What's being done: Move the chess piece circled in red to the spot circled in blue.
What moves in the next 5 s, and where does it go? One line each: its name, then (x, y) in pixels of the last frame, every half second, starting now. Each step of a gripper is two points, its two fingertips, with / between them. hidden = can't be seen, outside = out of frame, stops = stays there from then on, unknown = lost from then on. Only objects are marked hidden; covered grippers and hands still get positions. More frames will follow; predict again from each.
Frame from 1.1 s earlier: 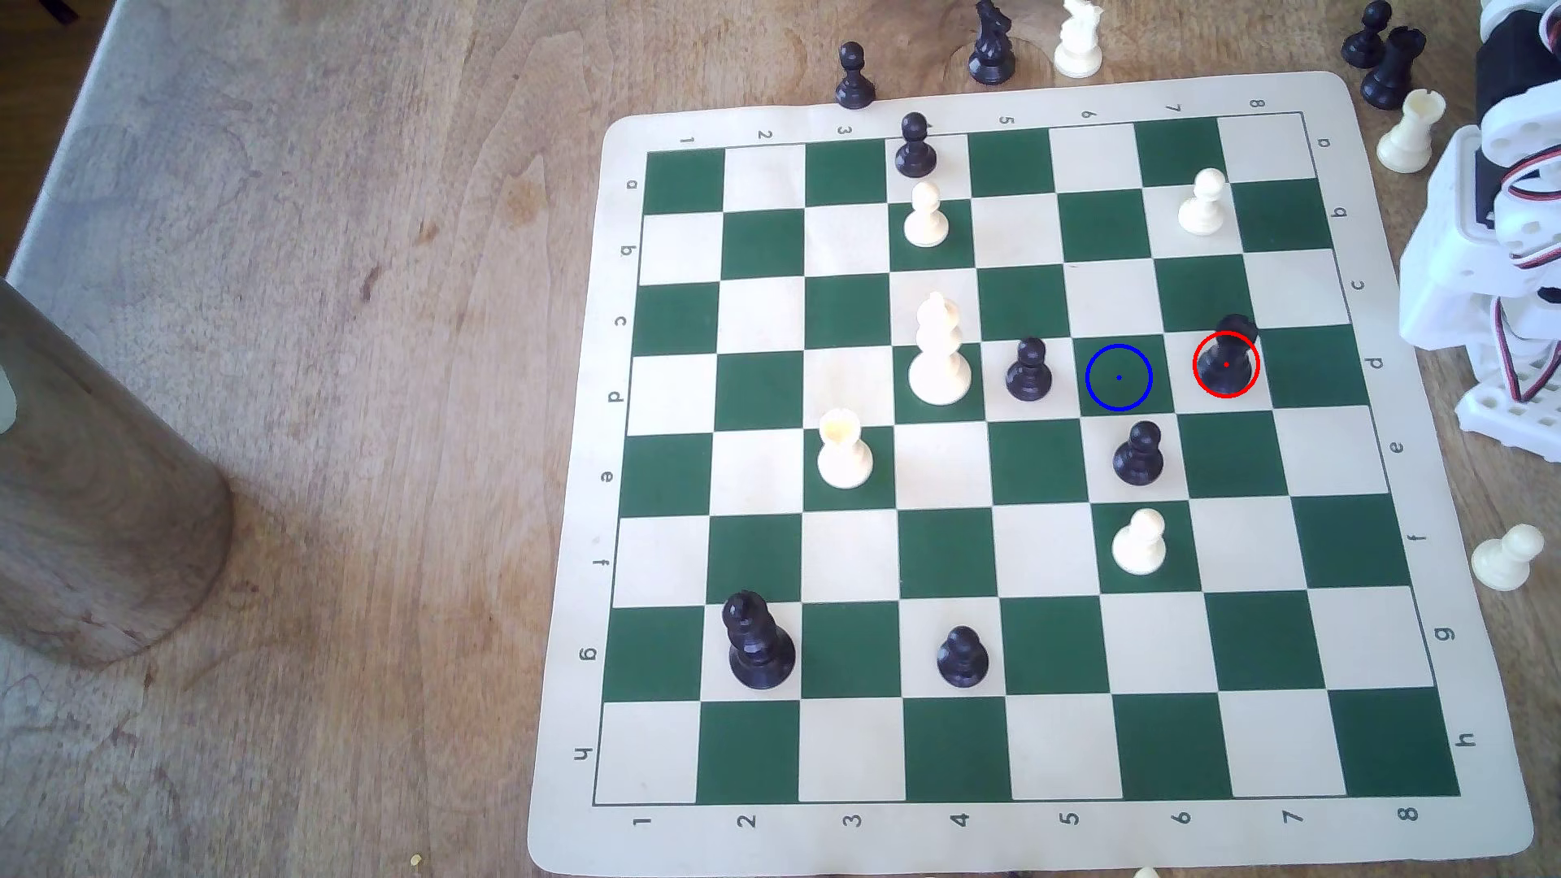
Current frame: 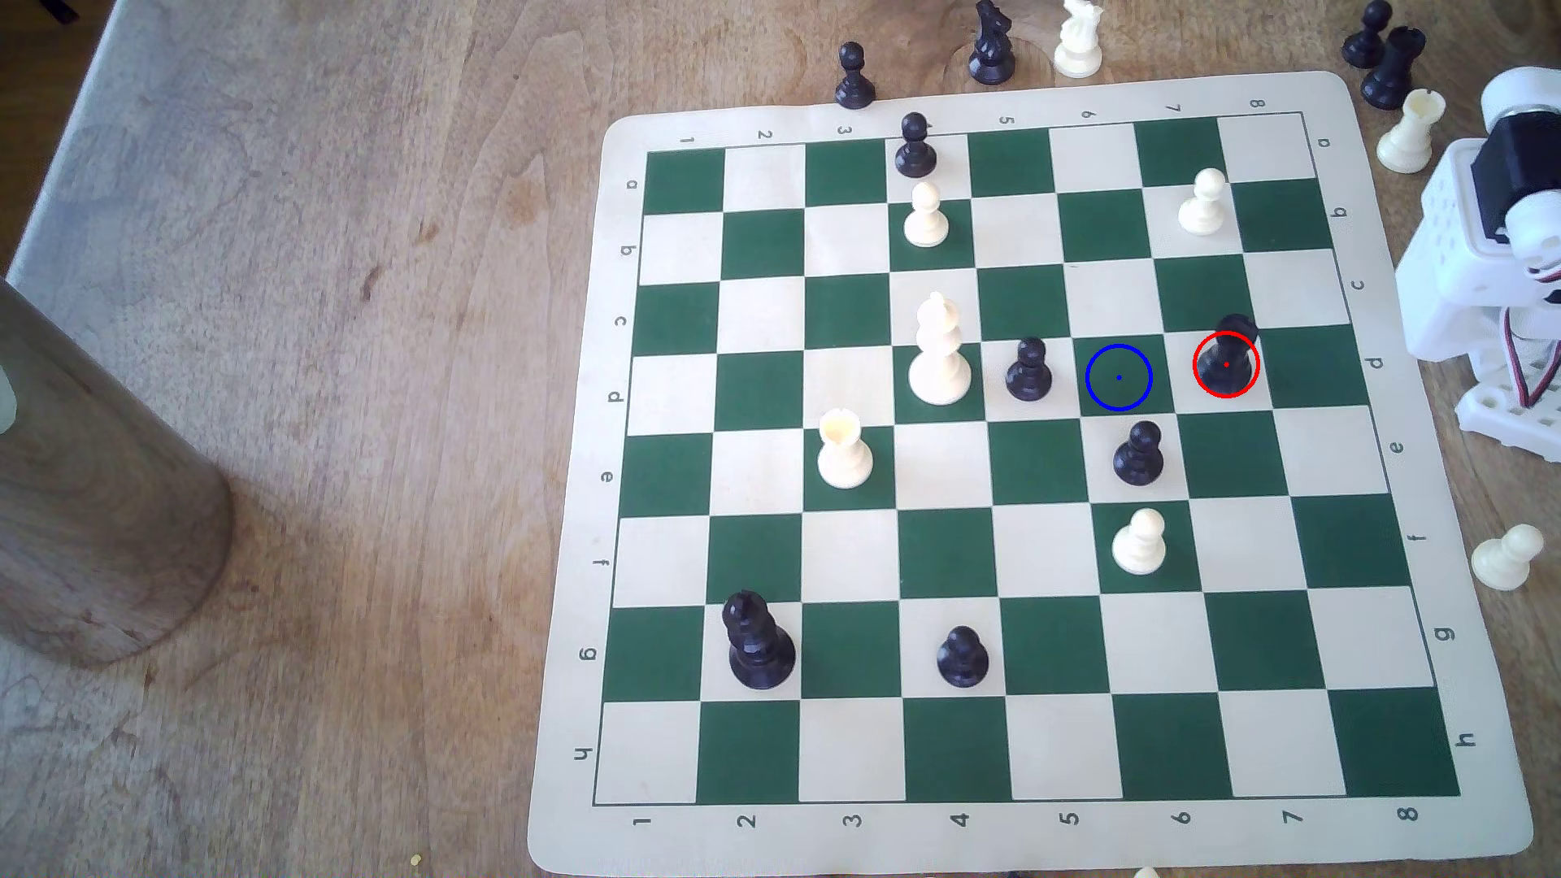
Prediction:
black rook: (1227, 356) (1227, 356) (1227, 356) (1227, 356) (1227, 356) (1227, 357) (1229, 358) (1234, 347) (1244, 317) (1192, 308) (1136, 336)
gripper: outside (1227, 77)/(1227, 76) (1301, 216)/(1307, 189) (1255, 290)/(1273, 246) (1225, 334)/(1240, 297) (1224, 350)/(1240, 311) (1216, 369)/(1231, 330) (1218, 371)/(1224, 352) (1231, 349)/(1239, 330) (1192, 298)/(1199, 278) (1120, 351)/(1127, 332)

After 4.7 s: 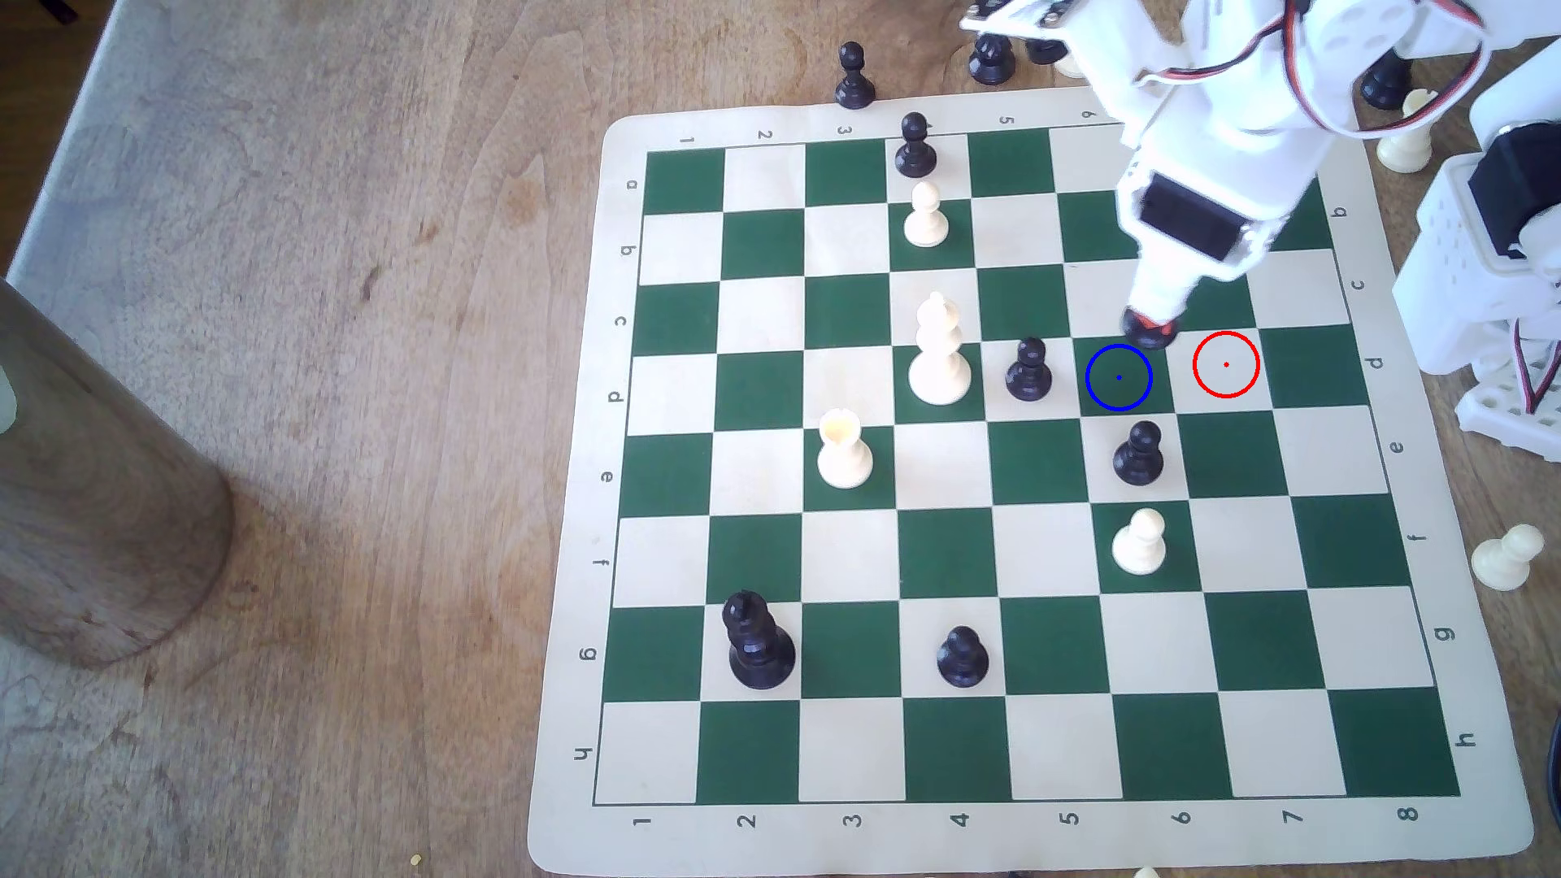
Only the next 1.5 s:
black rook: (1154, 310) (1124, 354) (1123, 362) (1122, 370)
gripper: (1149, 320)/(1157, 301) (1117, 356)/(1126, 337) (1108, 372)/(1116, 354) (1116, 369)/(1129, 341)

